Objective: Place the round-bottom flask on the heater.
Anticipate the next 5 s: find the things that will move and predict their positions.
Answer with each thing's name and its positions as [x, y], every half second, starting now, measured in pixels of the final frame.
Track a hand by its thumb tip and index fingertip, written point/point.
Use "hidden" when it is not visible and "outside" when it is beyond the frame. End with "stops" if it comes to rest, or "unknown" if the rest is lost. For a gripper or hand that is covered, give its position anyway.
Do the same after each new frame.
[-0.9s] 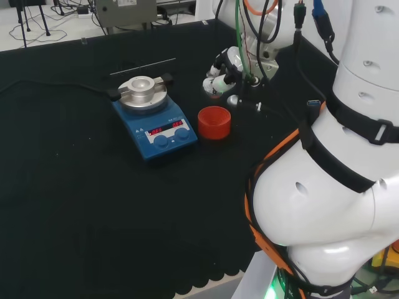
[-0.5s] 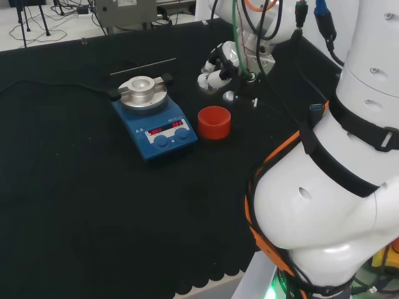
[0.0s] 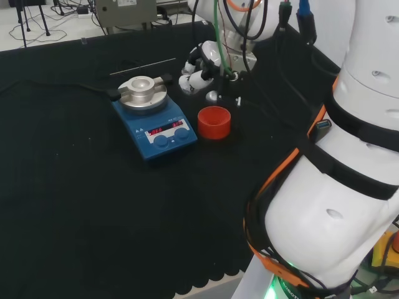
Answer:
clear round-bottom flask: [188, 85] [174, 69] [160, 53] [152, 59] [146, 65] [143, 70] [141, 73] [142, 75] [140, 78] stops
five-fingered robot hand: [209, 97]/[183, 83] [195, 78]/[169, 66] [181, 60]/[155, 49] [173, 61]/[147, 54] [167, 66]/[142, 60] [164, 71]/[138, 65] [162, 73]/[137, 67] [163, 74]/[138, 70] [161, 77]/[136, 73] stops

